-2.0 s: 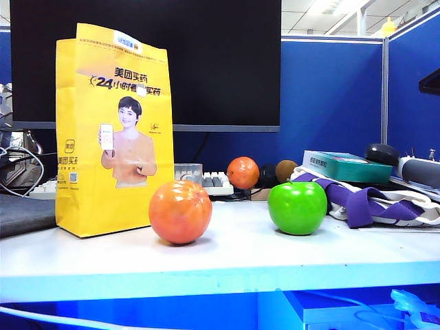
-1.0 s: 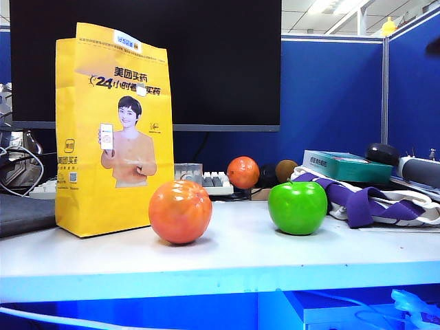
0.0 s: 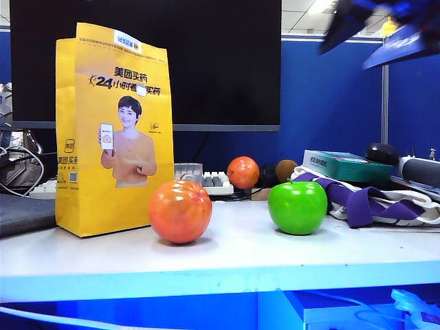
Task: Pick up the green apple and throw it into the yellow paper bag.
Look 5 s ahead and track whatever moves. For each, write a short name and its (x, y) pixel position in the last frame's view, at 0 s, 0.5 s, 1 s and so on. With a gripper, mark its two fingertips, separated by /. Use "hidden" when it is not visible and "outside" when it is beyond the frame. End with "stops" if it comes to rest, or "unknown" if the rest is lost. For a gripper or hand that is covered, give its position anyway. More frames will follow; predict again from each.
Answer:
green apple: (298, 208) (298, 208) (297, 207) (296, 207) (277, 206) (269, 161) (256, 77) hidden hidden (127, 2) (128, 17)
robot's left gripper: outside outside (159, 8)/outside (164, 22)/outside (164, 21)/outside (154, 24)/outside outside outside outside outside outside
robot's right gripper: (323, 46)/(370, 59) (290, 118)/(332, 130) (284, 156)/(324, 167) (277, 189)/(318, 197) (261, 194)/(299, 201) (262, 185)/(294, 191) (240, 31)/(268, 48) outside outside outside/(144, 1) outside/(143, 10)

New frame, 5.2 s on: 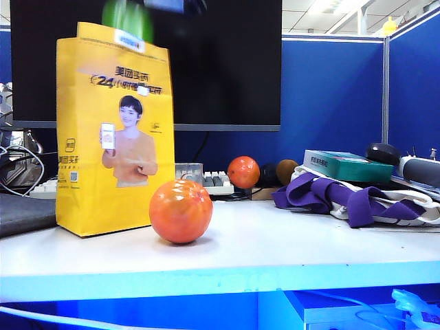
robot's right gripper: outside outside outside outside outside outside outside outside (401, 73)/(424, 77) (386, 59)/(407, 73) (407, 37)/(428, 52)

